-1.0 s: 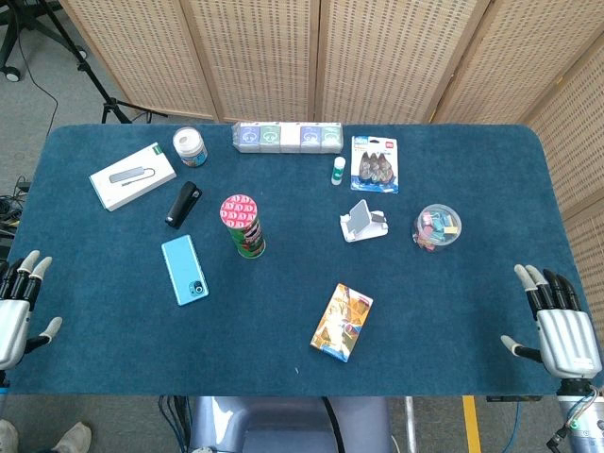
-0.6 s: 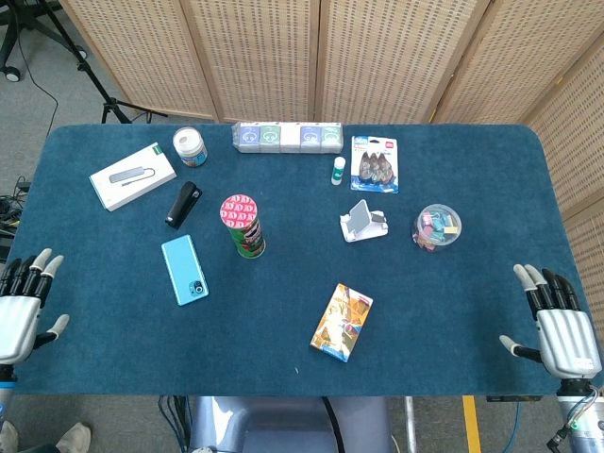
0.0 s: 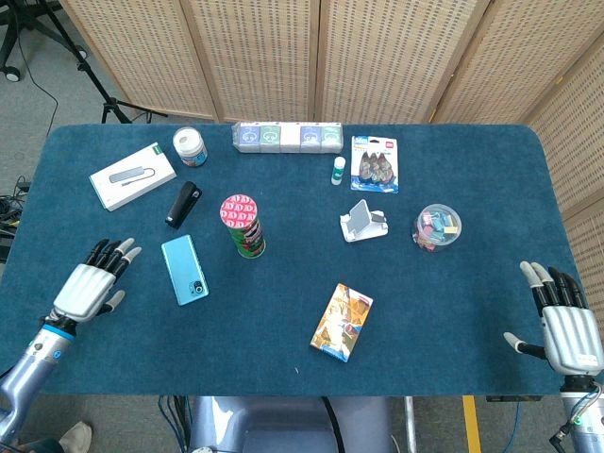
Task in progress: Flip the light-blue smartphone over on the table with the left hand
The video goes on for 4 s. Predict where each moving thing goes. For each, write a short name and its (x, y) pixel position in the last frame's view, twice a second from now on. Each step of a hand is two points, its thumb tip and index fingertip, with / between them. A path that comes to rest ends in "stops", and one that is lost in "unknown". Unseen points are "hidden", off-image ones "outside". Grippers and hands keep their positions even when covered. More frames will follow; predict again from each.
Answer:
light-blue smartphone: (185, 270) (185, 270) (185, 270) (185, 270) (185, 270) (187, 268) (190, 261) (198, 257) (210, 257)
left robot hand: (123, 293)/(140, 248) (156, 286)/(175, 248) (167, 285)/(187, 250) (171, 284)/(193, 251) (173, 282)/(196, 254) (176, 278)/(195, 254) (181, 267)/(193, 251) (192, 253)/(206, 236) (187, 243)/(206, 208)

